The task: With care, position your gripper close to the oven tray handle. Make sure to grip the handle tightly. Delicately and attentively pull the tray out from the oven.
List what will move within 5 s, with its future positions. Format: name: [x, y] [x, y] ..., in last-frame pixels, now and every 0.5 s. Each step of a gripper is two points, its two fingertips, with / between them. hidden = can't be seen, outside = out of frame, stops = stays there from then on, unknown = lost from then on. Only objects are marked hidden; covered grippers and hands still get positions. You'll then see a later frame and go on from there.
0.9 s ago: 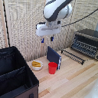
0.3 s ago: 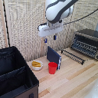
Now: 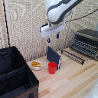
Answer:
gripper: [57, 38]/[50, 42] [63, 36]/[56, 40] [68, 34]/[61, 39] [72, 33]/[66, 40] [76, 34]/[71, 41] [79, 37]/[74, 44] [79, 39]/[75, 45] [82, 41]/[77, 47] [84, 42]/[80, 48] [86, 43]/[82, 49] [87, 44]/[84, 49]

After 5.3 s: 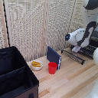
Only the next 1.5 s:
dark metal oven tray: [90, 44] [89, 44] [89, 45] [86, 46]
gripper: [87, 44]/[85, 47] [86, 45]/[86, 45] [83, 46]/[83, 47] [79, 47]/[79, 48]

